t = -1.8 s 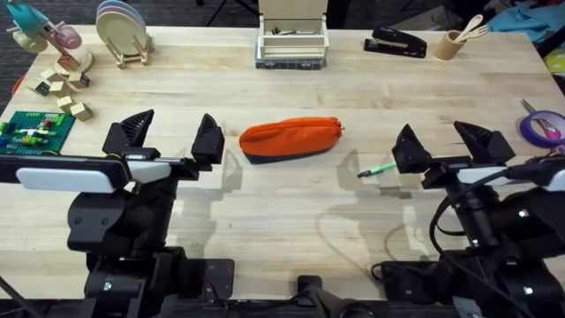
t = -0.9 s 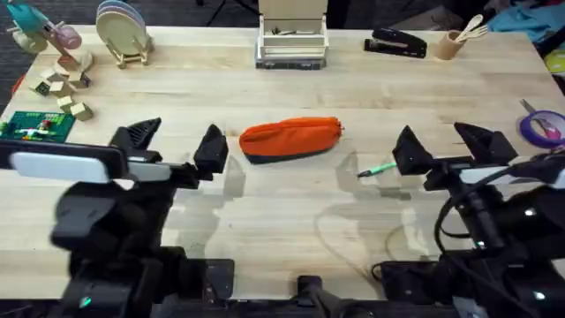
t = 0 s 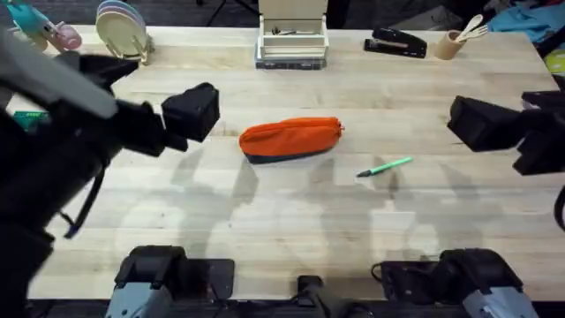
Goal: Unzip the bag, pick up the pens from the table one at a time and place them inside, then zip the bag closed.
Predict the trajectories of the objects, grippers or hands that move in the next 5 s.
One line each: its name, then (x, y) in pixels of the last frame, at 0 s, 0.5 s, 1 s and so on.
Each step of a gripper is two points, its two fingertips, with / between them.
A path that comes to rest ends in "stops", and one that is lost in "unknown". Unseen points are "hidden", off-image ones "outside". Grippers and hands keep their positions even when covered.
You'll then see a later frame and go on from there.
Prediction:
left gripper: (139, 64)/(210, 84) (188, 82)/(235, 128) (217, 98)/(237, 151) (237, 110)/(239, 167) (248, 117)/(247, 166) (257, 123)/(256, 154) (260, 127)/(260, 144) (260, 131)/(260, 139) stops
right gripper: (456, 97)/(523, 94) (453, 96)/(517, 92) (453, 96)/(517, 92) (453, 96)/(517, 92) (453, 96)/(517, 92) (453, 96)/(517, 92) (442, 99)/(501, 94) (423, 102)/(473, 98) (395, 106)/(431, 94) (373, 110)/(397, 89) (374, 118)/(392, 80)

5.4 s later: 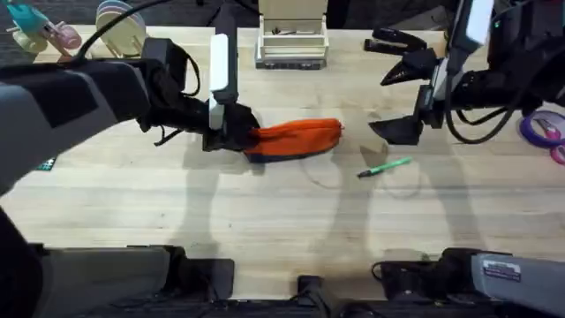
orange zippered pencil bag: (291, 140) (291, 140) (291, 140) (291, 140) (291, 140) (292, 139) (295, 136) (294, 133) (284, 133) (275, 137) (292, 149)
right gripper: (368, 124)/(380, 84) (356, 128)/(364, 93) (345, 133)/(348, 102) (335, 135)/(335, 110) (334, 127)/(335, 117) (336, 122)/(336, 116) (340, 113)/(340, 108) (332, 109)/(332, 104) (305, 110)/(305, 104) (276, 125)/(276, 119) (301, 123)/(295, 62)

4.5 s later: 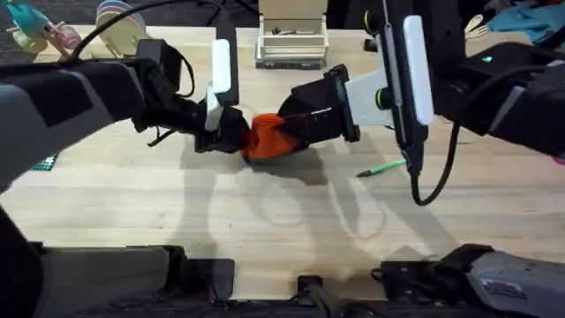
orange zippered pencil bag: (275, 137) (292, 149) (296, 152) stops
left gripper: (251, 133)/(251, 141) (260, 132)/(260, 140) stops
right gripper: (276, 125)/(276, 119) (301, 123)/(295, 62) (328, 136)/(325, 66) (355, 152)/(359, 86) (383, 169)/(392, 106) (379, 171)/(385, 116) (367, 170)/(368, 122) (353, 170)/(351, 130) (347, 170)/(344, 137) (346, 162)/(344, 142) (343, 152)/(344, 148)

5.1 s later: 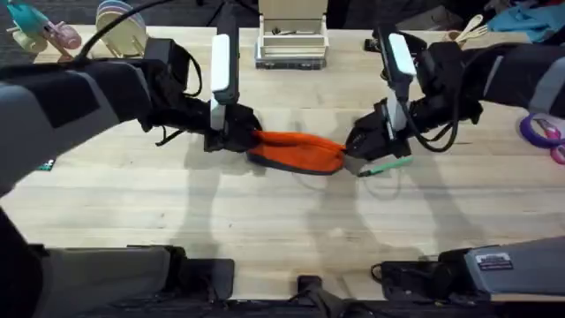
left gripper: (262, 132)/(262, 140) (262, 132)/(262, 140) (261, 132)/(261, 140) (258, 131)/(258, 140) (257, 131)/(257, 140) (258, 131)/(258, 140) (259, 126)/(258, 148) (257, 118)/(257, 162) (239, 115)/(245, 164) (229, 114)/(238, 165) (229, 114)/(238, 165)
right gripper: (343, 151)/(344, 147) (342, 143)/(342, 139) (317, 135)/(317, 130) (275, 129)/(274, 123) (255, 129)/(257, 110) (268, 127)/(274, 89) (286, 128)/(297, 79) (299, 135)/(312, 83) (307, 145)/(313, 95) (312, 149)/(313, 103) (312, 147)/(313, 106)

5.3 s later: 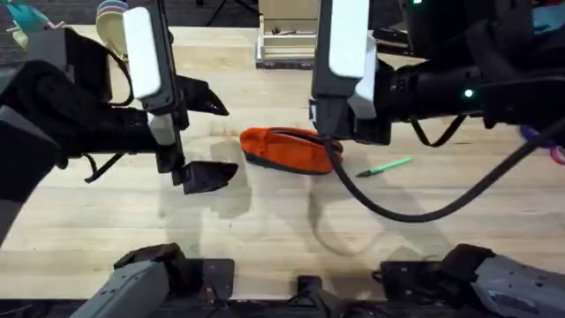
right gripper: (313, 125)/(313, 117) (308, 132)/(308, 127) (301, 140)/(301, 135) (296, 140)/(296, 135) (296, 134)/(296, 129) (292, 145)/(294, 136) (293, 171)/(296, 125) (293, 171)/(296, 125) (321, 174)/(323, 111) (360, 173)/(361, 108) (399, 173)/(399, 105)

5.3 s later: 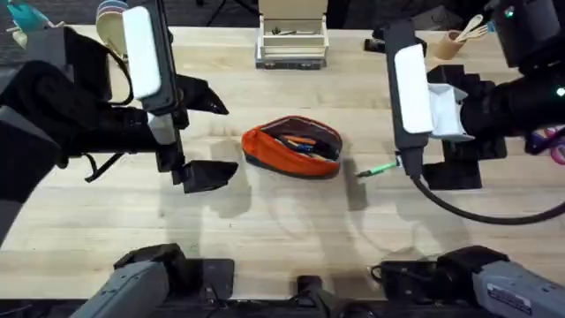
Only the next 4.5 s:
green pen with black tip: (385, 167) (385, 167) (385, 167) (385, 167) (385, 167) (384, 166) (383, 165) (386, 156) (378, 145) (354, 149)
right gripper: (422, 172)/(422, 103) (421, 173)/(420, 105) (416, 177)/(408, 115) (404, 181)/(394, 136) (395, 183)/(387, 142) (388, 177)/(383, 151) (387, 168)/(385, 161) (390, 159)/(391, 154) (386, 149)/(387, 143) (366, 155)/(367, 148)

